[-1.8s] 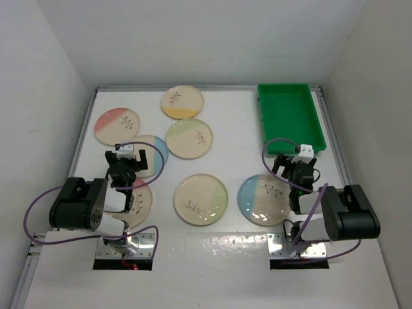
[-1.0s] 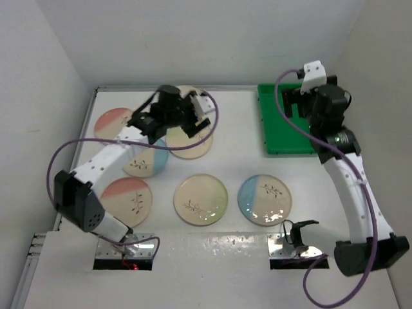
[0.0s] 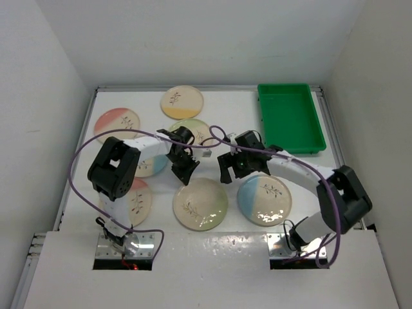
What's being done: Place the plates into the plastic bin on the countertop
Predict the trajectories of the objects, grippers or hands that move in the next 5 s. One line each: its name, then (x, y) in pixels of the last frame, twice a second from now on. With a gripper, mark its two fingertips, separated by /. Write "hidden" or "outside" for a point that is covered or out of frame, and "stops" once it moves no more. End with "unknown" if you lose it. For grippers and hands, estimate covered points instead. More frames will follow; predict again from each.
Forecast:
green and cream plate: (200, 204) (197, 193) (199, 182) (277, 113) (290, 118) (289, 124) stops
blue and cream plate: (265, 200) (265, 200) (265, 200) (265, 200) (265, 200) (265, 200) (265, 200) (239, 197) (219, 194) (212, 189) (208, 184)
robot's left gripper: (187, 183)/(187, 183) (188, 168)/(188, 168) (182, 154)/(185, 157) (154, 110)/(165, 118) (157, 129)/(167, 136) (200, 139)/(208, 150) (244, 180)/(249, 192) (241, 185)/(241, 185) (206, 168)/(208, 173) (204, 169)/(204, 169) (204, 154)/(204, 154)
robot's right gripper: (223, 180)/(238, 173) (211, 188)/(221, 185) (212, 182)/(212, 182) (283, 117)/(284, 118) (292, 133)/(292, 135) (288, 126)/(298, 141) (292, 134)/(308, 146) (277, 151)/(297, 159) (252, 188)/(269, 190) (242, 192)/(258, 192) (228, 185)/(234, 185)

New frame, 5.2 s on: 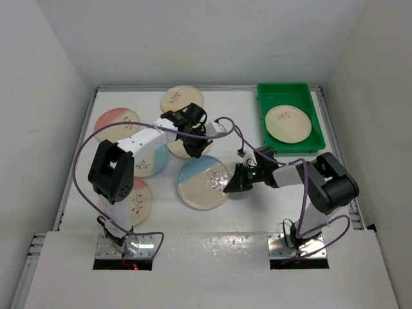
blue and cream plate: (204, 182) (227, 138) (297, 119) (290, 120) stops
green and cream plate: (189, 138) (189, 138) (189, 138) (189, 138) (189, 138) (191, 140) (195, 143) (199, 154) (203, 152) (242, 135) (291, 119)
robot's left gripper: (200, 157)/(200, 157) (186, 118)/(195, 128) (167, 117)/(178, 126) (165, 125)/(176, 133) (167, 131)/(178, 137) (166, 126)/(175, 130) (179, 131)/(179, 131) (191, 129)/(191, 129) (188, 135)/(188, 135) (175, 113)/(181, 117) (169, 121)/(177, 127)
robot's right gripper: (225, 190)/(225, 190) (240, 155)/(241, 156) (299, 130)/(299, 132) (291, 134)/(292, 136) (293, 131)/(296, 137) (279, 127)/(288, 132) (237, 141)/(255, 142) (218, 146)/(229, 148) (221, 158)/(221, 158) (264, 119)/(265, 119) (300, 132)/(300, 133)

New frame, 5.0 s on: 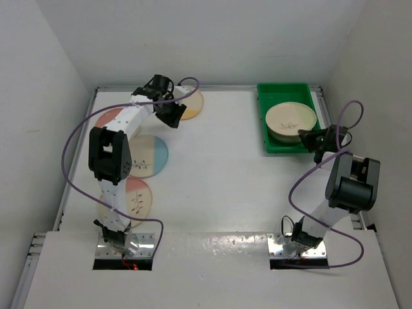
blue and cream plate: (144, 156) (144, 156) (144, 156) (144, 156) (167, 159) (185, 162) (184, 165) (212, 129) (287, 120) (294, 123) (290, 121)
robot's left gripper: (170, 120)/(177, 126) (163, 122)/(174, 130) (127, 137)/(139, 141) (123, 156)/(128, 156) (144, 150)/(144, 150) (168, 146)/(168, 146) (173, 142)/(173, 142) (164, 131)/(167, 133) (162, 131)/(166, 134) (158, 137)/(164, 141) (142, 156)/(151, 164)
robot's right gripper: (300, 132)/(300, 132) (296, 127)/(300, 137) (293, 131)/(302, 140) (270, 121)/(283, 126) (222, 142)/(236, 140) (203, 156)/(215, 156) (202, 158)/(202, 158) (233, 126)/(234, 127) (301, 128)/(301, 129) (307, 133)/(307, 134) (298, 132)/(301, 140)

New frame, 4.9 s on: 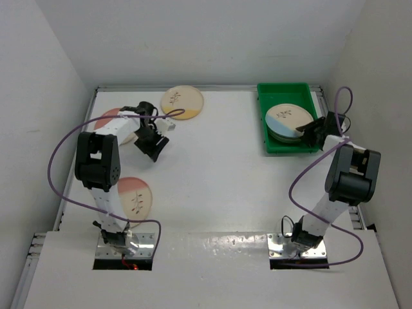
pink and cream plate: (126, 203) (126, 203) (128, 203) (151, 183) (165, 171) (162, 172) (220, 119) (277, 115) (292, 118) stops
robot's left gripper: (146, 153)/(155, 160) (113, 173)/(125, 181) (111, 187)/(115, 189) (135, 168)/(135, 168) (151, 150)/(151, 150) (150, 150)/(150, 150) (142, 128)/(152, 134) (137, 130)/(148, 135) (138, 131)/(149, 136) (157, 107)/(167, 110) (164, 110)/(170, 111)
robot's right gripper: (299, 129)/(302, 136) (293, 131)/(301, 140) (273, 126)/(286, 131) (202, 158)/(214, 154) (186, 158)/(195, 158) (184, 167)/(184, 167) (229, 125)/(229, 125) (302, 131)/(302, 131) (299, 129)/(301, 134) (292, 134)/(300, 144) (291, 132)/(302, 140)

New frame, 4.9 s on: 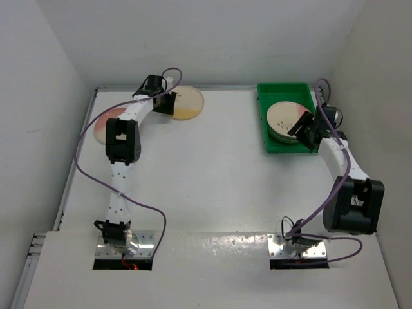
yellow and cream plate: (182, 102) (193, 127) (196, 141) (194, 153) (193, 159) (193, 160) (196, 163) (203, 151) (222, 132) (288, 114) (294, 118)
robot's left gripper: (163, 111)/(172, 113) (172, 117)/(172, 117) (177, 130)/(180, 133) (179, 136)/(179, 136) (180, 133)/(180, 133) (179, 143)/(183, 147) (182, 147)/(182, 147) (185, 139)/(185, 139) (152, 112)/(159, 115) (113, 125)/(122, 126) (104, 135)/(115, 135)
robot's right gripper: (291, 133)/(301, 141) (285, 131)/(297, 137) (274, 130)/(287, 134) (233, 147)/(250, 147) (207, 151)/(218, 153) (210, 153)/(221, 156) (210, 154)/(222, 156) (209, 162)/(209, 162) (239, 128)/(240, 128) (304, 128)/(304, 130) (300, 128)/(300, 130)

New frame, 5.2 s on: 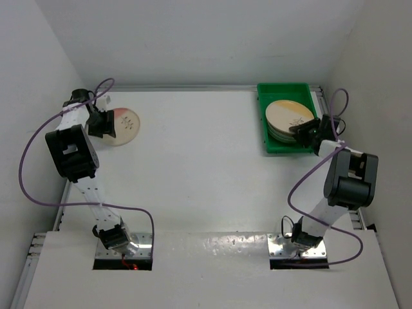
pink and cream plate: (117, 126) (117, 126) (117, 126) (126, 131) (165, 149) (175, 157) (181, 159) (181, 158) (251, 111) (296, 120) (294, 120)
robot's left gripper: (104, 136)/(115, 136) (102, 137)/(114, 136) (94, 138)/(108, 137) (106, 134)/(106, 134) (152, 139)/(156, 141) (161, 143)/(161, 143) (167, 138)/(167, 138) (162, 134)/(167, 139) (140, 112)/(153, 119) (141, 115)/(153, 122) (142, 118)/(154, 125)
robot's right gripper: (293, 129)/(295, 135) (295, 134)/(301, 143) (272, 131)/(283, 136) (252, 121)/(266, 122) (231, 132)/(245, 130) (210, 148)/(224, 146) (197, 155)/(202, 156) (203, 157)/(203, 158) (283, 116)/(284, 117) (303, 134)/(303, 135) (294, 132)/(297, 140)

